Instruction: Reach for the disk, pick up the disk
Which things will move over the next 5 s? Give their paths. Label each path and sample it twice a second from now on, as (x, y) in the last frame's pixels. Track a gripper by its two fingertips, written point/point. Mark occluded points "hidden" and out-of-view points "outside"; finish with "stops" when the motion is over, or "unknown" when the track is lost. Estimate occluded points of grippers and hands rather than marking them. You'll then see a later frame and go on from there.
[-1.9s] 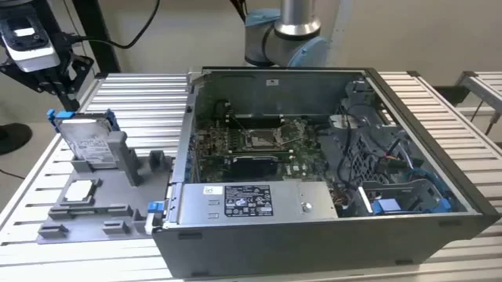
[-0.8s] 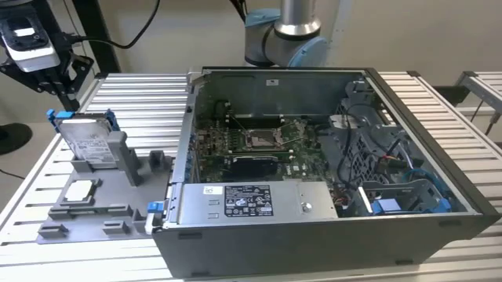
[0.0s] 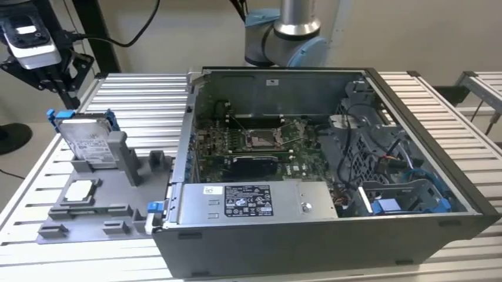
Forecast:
black two-finger gripper: (72, 109)/(78, 107) (67, 108)/(72, 107) (60, 108)/(65, 107) (58, 107)/(64, 105) stops

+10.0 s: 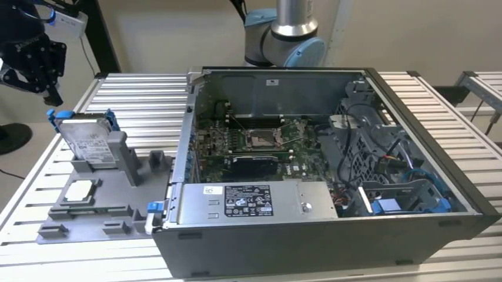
black two-finger gripper: (53, 106)/(58, 103) (53, 106)/(58, 103) (52, 107)/(58, 103) (50, 108)/(59, 101) (48, 110)/(61, 99) (45, 112)/(62, 97) (46, 115)/(64, 98) (48, 118)/(66, 101) (50, 121)/(68, 103) (53, 124)/(71, 106) (57, 126)/(74, 109)

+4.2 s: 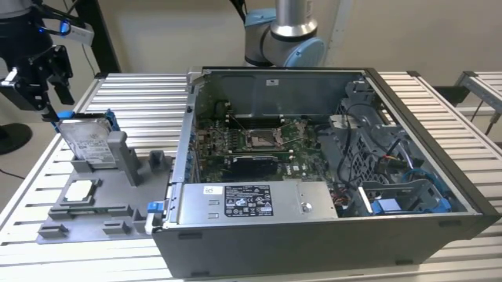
black two-finger gripper: (51, 122)/(69, 104) (55, 125)/(72, 107) (58, 128)/(75, 110) (62, 130)/(78, 113) (65, 133)/(80, 116) (67, 138)/(83, 121) (68, 142)/(84, 125) (71, 145)/(86, 128) (73, 147)/(88, 131) (74, 147)/(87, 133) (75, 147)/(86, 136)

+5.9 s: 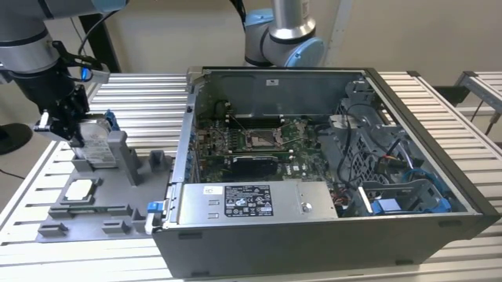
hard disk in blue caddy: (93, 140) (92, 139) (91, 137) (89, 133) (88, 130) (87, 128) (86, 126) (85, 124) (83, 117) (79, 108) (75, 99)
black two-finger gripper: (77, 146)/(84, 139) (77, 146)/(84, 139) (76, 144)/(83, 137) (73, 140)/(80, 133) (71, 137)/(78, 130) (69, 135)/(77, 128) (68, 133)/(76, 125) (66, 130)/(74, 123) (63, 124)/(71, 117) (57, 114)/(65, 107) (51, 105)/(60, 98)

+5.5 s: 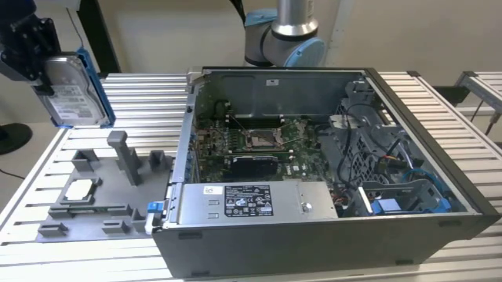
hard disk in blue caddy: (71, 89) (66, 78) (60, 67) (53, 53) (46, 39) (45, 37) (51, 36) (66, 36) (77, 35) (86, 35) (91, 35)
black two-finger gripper: (45, 96)/(55, 89) (38, 84)/(48, 77) (31, 72)/(41, 66) (22, 58)/(33, 52) (13, 43)/(24, 38) (12, 41)/(24, 36) (19, 40)/(30, 34) (35, 40)/(46, 34) (47, 40)/(57, 34) (57, 39)/(67, 34) (63, 39)/(72, 34)

